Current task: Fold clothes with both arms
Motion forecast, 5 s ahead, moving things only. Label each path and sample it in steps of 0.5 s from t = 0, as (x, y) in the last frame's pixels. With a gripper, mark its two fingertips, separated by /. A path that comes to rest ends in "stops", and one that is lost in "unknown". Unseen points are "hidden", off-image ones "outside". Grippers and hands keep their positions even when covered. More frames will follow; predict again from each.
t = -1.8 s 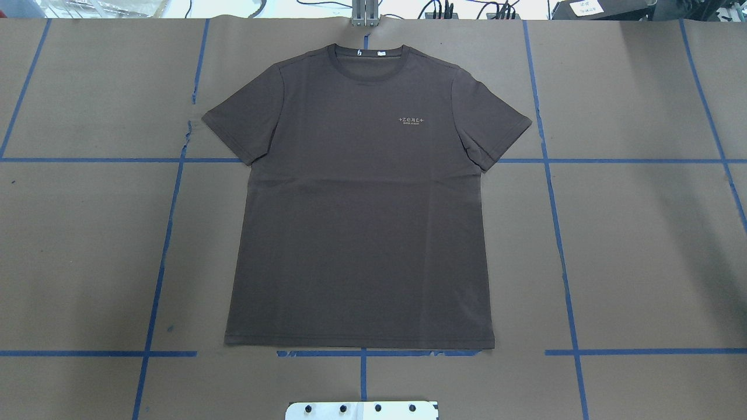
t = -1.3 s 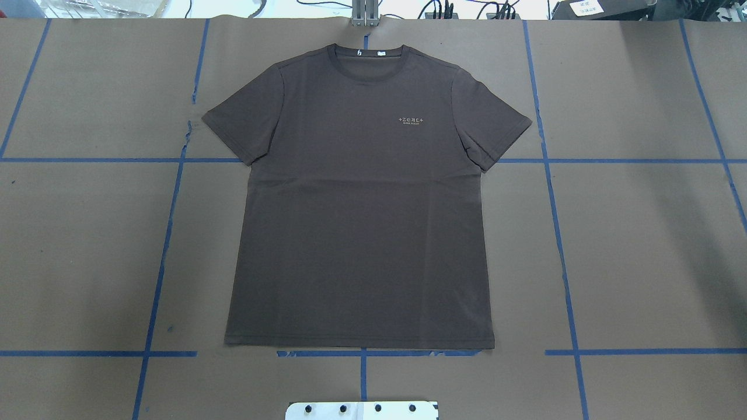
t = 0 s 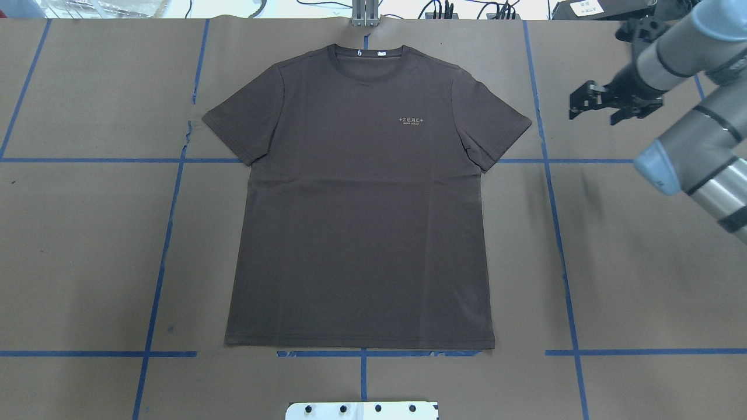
robot's left gripper: outside outside outside outside outside outside outside outside outside outside (21, 137)/(56, 134)
robot's right gripper: (571, 115)/(611, 120) (526, 106)/(560, 115) (513, 113)/(542, 124) (514, 115)/(541, 125) (515, 118)/(537, 126) (522, 121)/(524, 121) (495, 112)/(495, 112) (462, 106)/(463, 106) (445, 98)/(446, 99) (417, 93)/(438, 101) (427, 85)/(465, 100)

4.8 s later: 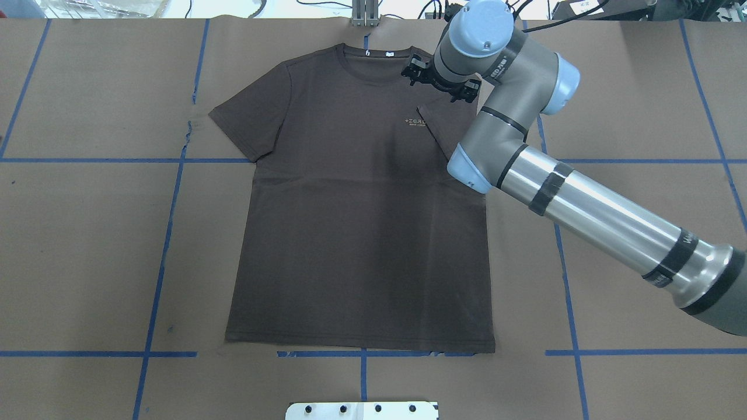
robot's left gripper: outside (78, 134)/(118, 127) (138, 136)/(181, 127) (172, 119)/(214, 113) (193, 123)/(230, 120) (207, 121)/(240, 118) (211, 119)/(239, 117) (213, 114)/(226, 113) (224, 99)/(225, 99) (265, 91)/(266, 90) (283, 100)/(284, 100)
robot's right gripper: (417, 85)/(451, 99) (448, 91)/(486, 108) (490, 92)/(529, 110) (522, 78)/(562, 95) (530, 83)/(570, 99) (531, 83)/(571, 99) (531, 83)/(571, 99) (531, 83)/(571, 99) (530, 84)/(570, 100) stops

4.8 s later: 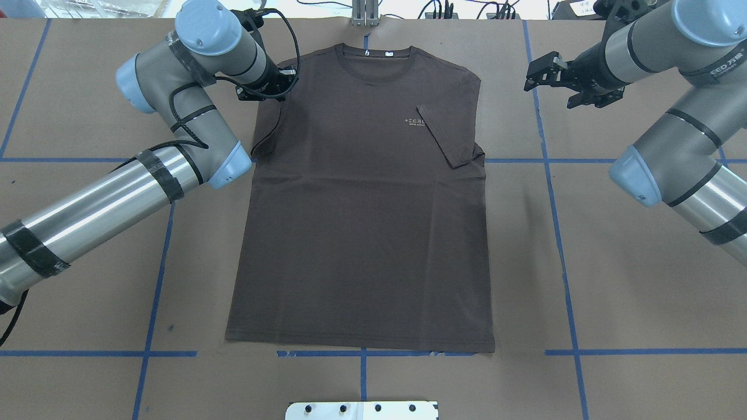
robot's left gripper: (283, 98)/(283, 98) (284, 99)/(285, 99) (288, 97)/(289, 97) (282, 99)/(301, 92) (285, 140)/(313, 132) (302, 194)/(335, 184) (276, 220)/(309, 211) (274, 222)/(309, 212) stops
robot's right gripper: (528, 87)/(568, 103) (525, 90)/(565, 105) (525, 90)/(565, 105) (521, 93)/(561, 108) (484, 138)/(524, 156) (455, 257)/(496, 275) (464, 313)/(500, 333) (471, 333)/(507, 354) (476, 340)/(505, 357) (490, 349)/(495, 351) (491, 353)/(491, 353)

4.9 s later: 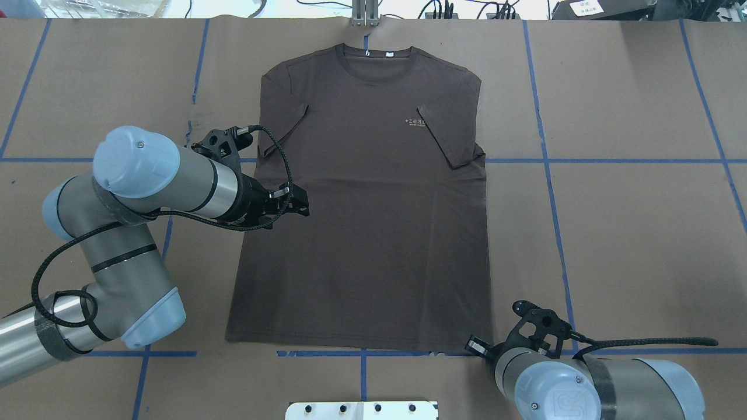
dark brown T-shirt: (365, 202) (365, 202) (365, 202) (365, 202) (365, 202) (365, 202) (367, 208) (368, 228) (369, 213) (368, 188) (368, 163)
robot's left gripper: (273, 224)/(307, 212) (254, 272)/(285, 258) (224, 314)/(255, 301) (220, 333)/(250, 321) (222, 338)/(247, 328) (229, 335)/(236, 333) (237, 343)/(237, 343) (242, 379)/(243, 379) (242, 317)/(242, 317) (240, 199)/(241, 198) (238, 138)/(238, 137)
robot's right gripper: (491, 353)/(492, 353) (488, 347)/(489, 348) (488, 339)/(489, 339) (489, 338)/(489, 339) (489, 338)/(489, 339) (489, 338)/(490, 338) (491, 345)/(492, 345) (509, 374)/(509, 374) (507, 298)/(508, 298) (489, 196)/(490, 197) (494, 123)/(495, 123)

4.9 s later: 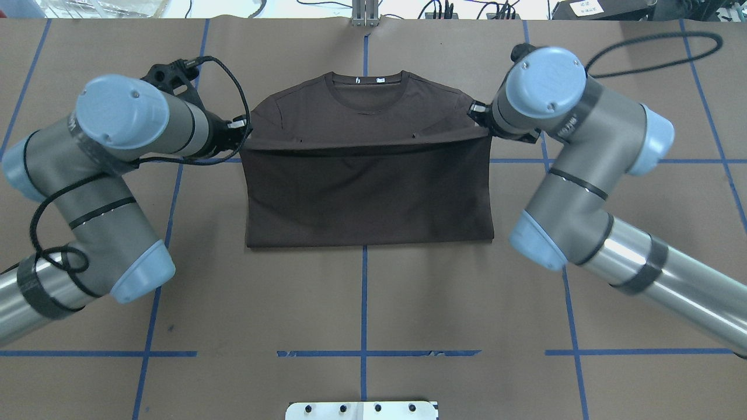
robot's left gripper: (238, 146)/(238, 145) (250, 113)/(250, 113) (249, 106)/(249, 106) (247, 106)/(247, 106) (245, 107)/(248, 105) (248, 104)/(259, 98) (248, 104)/(258, 98) (247, 106)/(257, 100) stops
robot's right gripper: (495, 133)/(496, 133) (484, 100)/(485, 100) (475, 91)/(476, 91) (476, 90)/(477, 90) (463, 91)/(476, 96) (463, 116)/(482, 124) (471, 148)/(493, 157) (473, 190)/(498, 201) (476, 201)/(498, 211) (487, 206)/(487, 206) (491, 225)/(492, 226)

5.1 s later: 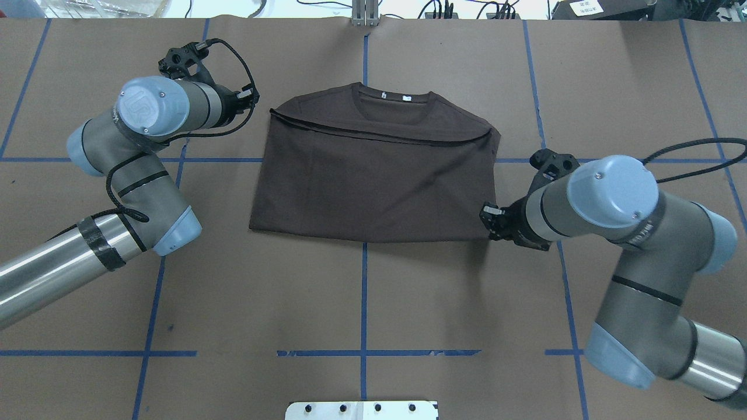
dark brown T-shirt: (377, 168) (396, 207) (415, 247) (420, 257) (420, 257) (420, 257) (420, 257) (420, 257) (420, 257) (414, 253) (382, 227)
robot's left gripper: (243, 109)/(253, 103) (253, 109)/(263, 103) (265, 131)/(276, 124) (280, 206)/(295, 195) (276, 245)/(295, 231) (274, 250)/(294, 236) (270, 252)/(290, 238) (270, 251)/(288, 239) (280, 245)/(281, 244) (269, 227)/(270, 226) (263, 143)/(263, 142)
robot's right gripper: (494, 236)/(495, 237) (499, 358)/(500, 359) (484, 341)/(508, 354) (470, 244)/(512, 273) (474, 224)/(514, 254) (475, 222)/(515, 252) stops

